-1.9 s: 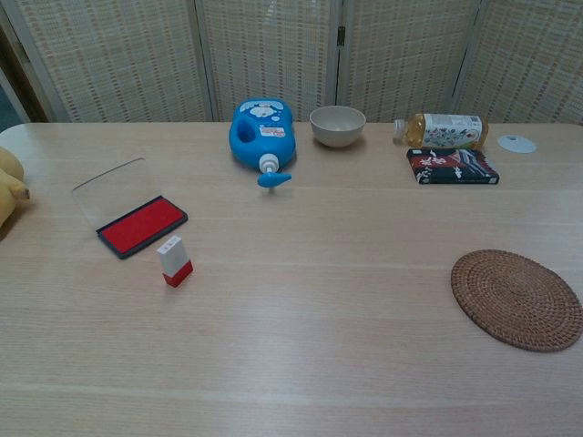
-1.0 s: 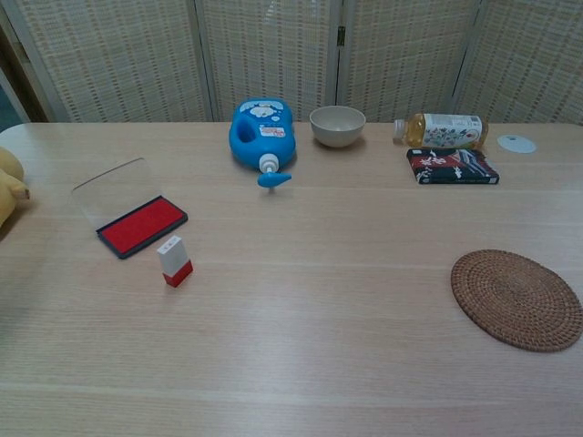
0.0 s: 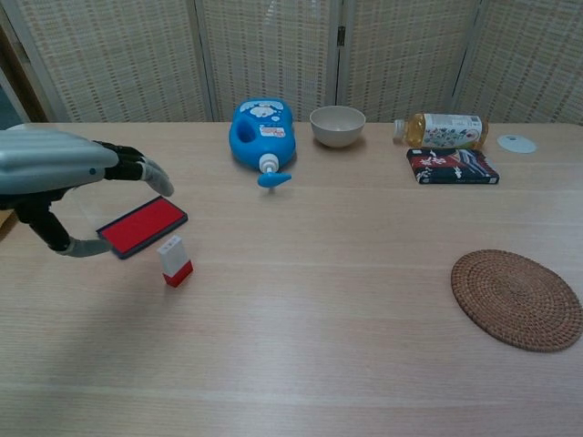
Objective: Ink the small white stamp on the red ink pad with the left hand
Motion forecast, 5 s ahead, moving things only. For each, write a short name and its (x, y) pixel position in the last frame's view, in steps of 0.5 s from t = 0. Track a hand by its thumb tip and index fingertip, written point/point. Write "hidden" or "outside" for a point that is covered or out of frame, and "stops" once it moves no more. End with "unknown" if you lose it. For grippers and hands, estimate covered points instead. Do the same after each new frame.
small white stamp with red base: (175, 261) (175, 261) (175, 261) (175, 261) (175, 261) (175, 261) (174, 262) (171, 266) (169, 268) stops
left robot hand: (110, 245)/(170, 193) (143, 251)/(196, 211) (143, 260)/(192, 224) (147, 261)/(192, 229) (146, 265)/(189, 237) (147, 265)/(184, 241) (150, 266)/(182, 243) (152, 267)/(178, 246) (152, 268)/(175, 248) (151, 267)/(173, 250) (149, 263)/(170, 247)

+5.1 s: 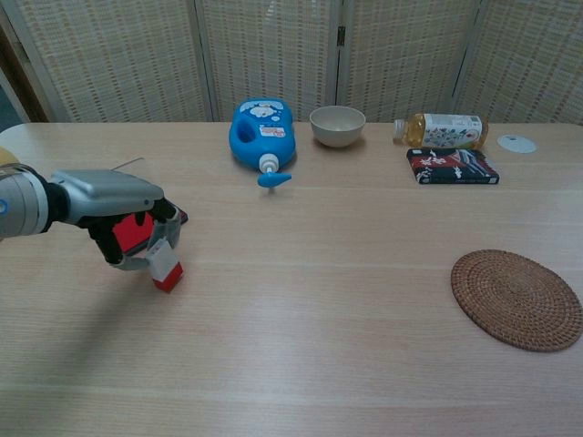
small white stamp with red base: (164, 266) (150, 237) (148, 219) (143, 213) (139, 212) (136, 214) (136, 217) (136, 219) (135, 216) (128, 206) (100, 214)
left robot hand: (148, 262)/(169, 246) (134, 233)/(158, 218) (133, 214)/(156, 202) (129, 206)/(150, 196) (126, 207)/(146, 195) (123, 209)/(143, 197) (123, 212)/(144, 201) (124, 214)/(144, 203) (125, 213)/(146, 202) (115, 206)/(138, 192) (87, 215)/(111, 198)

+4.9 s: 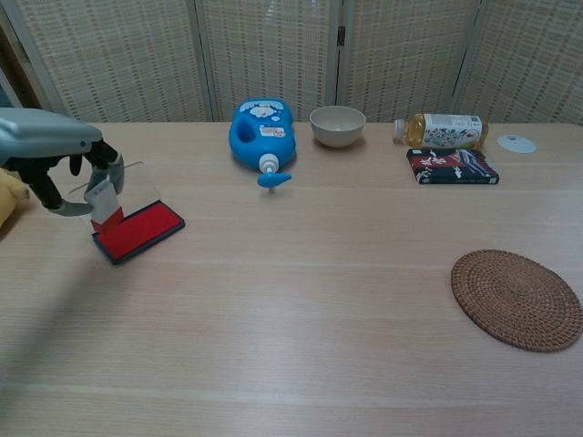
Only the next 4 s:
small white stamp with red base: (105, 207) (83, 245) (86, 253) (83, 265) (83, 271) (82, 275) (87, 271) stops
left robot hand: (92, 208)/(116, 191) (68, 247)/(93, 227) (72, 256)/(95, 235) (70, 268)/(92, 247) (70, 274)/(91, 253) (67, 278)/(89, 257) (53, 263)/(104, 197) outside outside

